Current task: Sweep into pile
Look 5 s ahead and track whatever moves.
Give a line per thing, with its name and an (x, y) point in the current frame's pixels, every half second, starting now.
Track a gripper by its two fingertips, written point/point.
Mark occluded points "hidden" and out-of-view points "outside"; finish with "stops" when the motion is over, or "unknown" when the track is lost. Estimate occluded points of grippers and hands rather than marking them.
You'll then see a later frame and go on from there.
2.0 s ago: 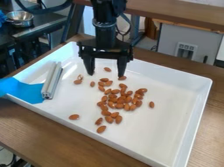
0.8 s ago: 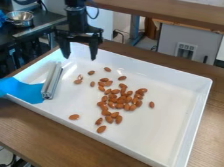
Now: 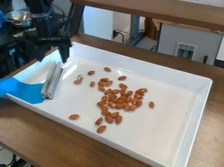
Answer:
silver aluminum bar: (52, 80) (52, 80) (53, 80) (54, 80) (71, 80) (91, 82) (110, 86) (140, 95) (173, 98) (171, 93) (126, 70)
brown almonds: (114, 98) (114, 98) (114, 98) (114, 98) (115, 98) (116, 99) (120, 101) (140, 105) (160, 108) (161, 108) (161, 108)
black robot gripper: (40, 61)/(64, 63) (36, 72)/(60, 71) (39, 79)/(59, 78) (47, 81)/(61, 80) (66, 81)/(78, 81) (85, 83)/(97, 84) (104, 88)/(117, 88) (134, 96)/(148, 97) (166, 99)/(180, 99) (163, 95)/(178, 94) (118, 72)/(133, 70)

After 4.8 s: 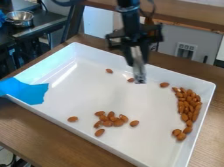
silver aluminum bar: (138, 63) (109, 78) (88, 89) (79, 104) (83, 116) (94, 114) (105, 111) (120, 109) (154, 102) (170, 98) (156, 80)
brown almonds: (161, 108) (161, 108) (161, 108) (161, 108) (161, 108) (162, 105) (163, 102) (165, 99) (173, 98) (176, 97) (176, 97)
white plastic tray: (116, 103) (116, 103) (116, 103) (116, 103) (116, 103) (115, 101) (114, 100) stops
black robot gripper: (131, 66)/(146, 63) (102, 80)/(116, 78) (82, 90)/(96, 88) (73, 105)/(87, 102) (78, 116)/(91, 113) (89, 115)/(101, 111) (101, 113)/(112, 109) (117, 111)/(128, 106) (151, 106)/(162, 100) (167, 101)/(178, 96) (148, 79)/(161, 75)

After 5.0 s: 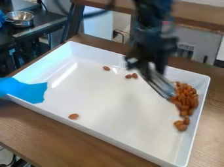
silver aluminum bar: (156, 80) (121, 71) (88, 81) (68, 92) (74, 100) (94, 103) (120, 104) (146, 105) (155, 97) (129, 72) (103, 77)
black robot gripper: (148, 79)/(161, 75) (114, 73)/(128, 70) (83, 78)/(96, 80) (64, 88)/(77, 93) (69, 97)/(82, 101) (88, 100)/(101, 104) (114, 102)/(127, 103) (140, 103)/(154, 103) (148, 96)/(161, 94) (121, 74)/(135, 70) (97, 78)/(110, 74)

